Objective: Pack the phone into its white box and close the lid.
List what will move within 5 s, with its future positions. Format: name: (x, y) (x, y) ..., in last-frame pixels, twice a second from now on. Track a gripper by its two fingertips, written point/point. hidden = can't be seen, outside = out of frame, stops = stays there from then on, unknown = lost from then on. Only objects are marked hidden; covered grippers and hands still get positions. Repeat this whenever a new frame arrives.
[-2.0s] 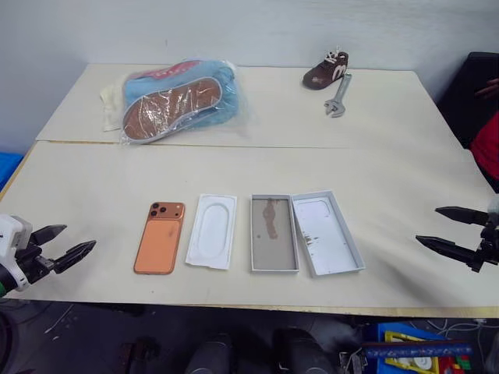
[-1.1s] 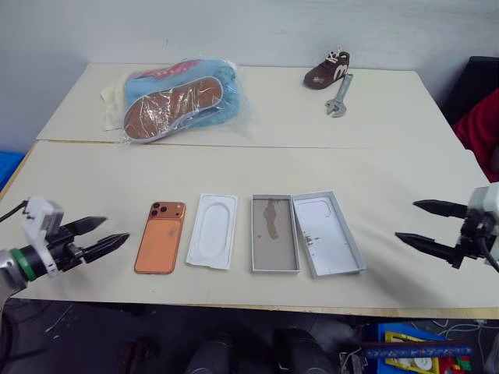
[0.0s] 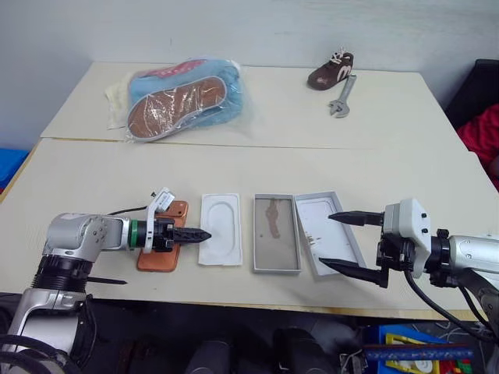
white insert tray: (221, 229) (222, 230) (221, 230) (244, 229) (266, 228) (270, 235) (264, 233) (266, 231) (267, 228) (263, 228) (268, 228)
white box base with grey interior: (276, 234) (277, 233) (276, 233) (272, 234) (271, 234) (273, 233) (266, 231) (266, 231) (267, 229) (263, 229) (268, 229)
left gripper: (211, 235)/(209, 238) (208, 234)/(205, 236) (203, 234)/(201, 236) (225, 232)/(223, 234) (249, 231)/(246, 233) (254, 234)/(252, 236) (248, 211)/(243, 214) (225, 208)/(233, 246) (228, 213)/(236, 249) (173, 228)/(182, 252) (140, 247)/(137, 249)
right gripper: (327, 217)/(318, 259) (305, 235)/(299, 264) (278, 258)/(275, 270) (269, 266)/(268, 273) (303, 254)/(301, 277) (312, 245)/(307, 269) (280, 219)/(276, 238) (258, 206)/(257, 209) (259, 211)/(258, 213) (253, 220)/(253, 222) (203, 235)/(203, 238)

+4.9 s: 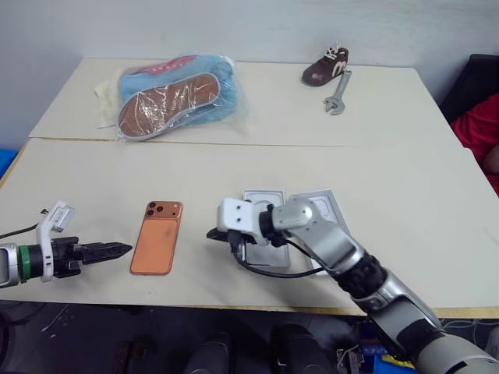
orange phone: (157, 238) (173, 239) (179, 239) (168, 229) (242, 230) (274, 225) (267, 221) (275, 224) (276, 224) (270, 224) (269, 225)
white insert tray: (266, 228) (277, 231) (282, 239) (270, 238) (280, 233) (277, 230) (274, 227) (276, 226) (276, 226) (270, 226) (269, 226)
white box base with grey interior: (266, 228) (277, 233) (282, 240) (270, 239) (280, 235) (277, 231) (274, 228) (276, 227) (276, 227) (270, 227) (269, 227)
white box lid with phone picture: (324, 232) (338, 238) (345, 247) (330, 242) (340, 240) (338, 235) (334, 234) (334, 234) (330, 228) (298, 208) (266, 213)
left gripper: (133, 247)/(129, 249) (172, 245)/(168, 249) (205, 245)/(201, 249) (187, 247)/(182, 250) (256, 257)/(251, 259) (291, 246)/(285, 249) (293, 243)/(285, 244) (246, 237)/(260, 256) (227, 220)/(231, 255) (219, 210)/(224, 242) (218, 210)/(220, 229)
right gripper: (207, 234)/(206, 236) (189, 241)/(189, 244) (196, 240)/(196, 243) (221, 225)/(220, 228) (308, 218)/(301, 252) (327, 213)/(311, 249) (329, 216)/(310, 249) (334, 223)/(308, 248) (312, 230)/(299, 236) (292, 207)/(286, 210) (261, 212)/(256, 212)

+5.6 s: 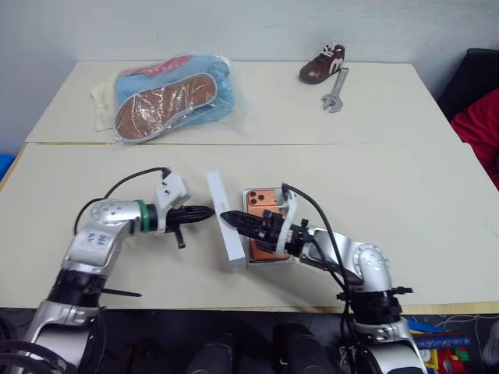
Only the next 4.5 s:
white box base with grey interior: (268, 227) (277, 229) (281, 228) (286, 228) (289, 228) (287, 229) (285, 230) (283, 227) (280, 223) (277, 220)
white box lid with phone picture: (227, 221) (275, 223) (279, 223) (286, 224) (290, 225) (288, 226) (286, 228) (284, 225) (281, 221) (278, 217)
left gripper: (215, 210)/(214, 213) (261, 202)/(260, 204) (263, 202)/(262, 204) (269, 201)/(268, 203) (273, 201)/(272, 203) (275, 195)/(275, 198) (278, 189)/(277, 192) (249, 191)/(249, 200) (215, 197)/(216, 216) (181, 203)/(183, 231)
right gripper: (223, 217)/(220, 214) (304, 213)/(297, 219) (293, 230)/(289, 235) (289, 234)/(287, 237) (290, 237)/(289, 239) (288, 260)/(286, 262) (285, 283)/(284, 285) (302, 254)/(300, 266) (327, 227)/(322, 250) (351, 200)/(344, 235)

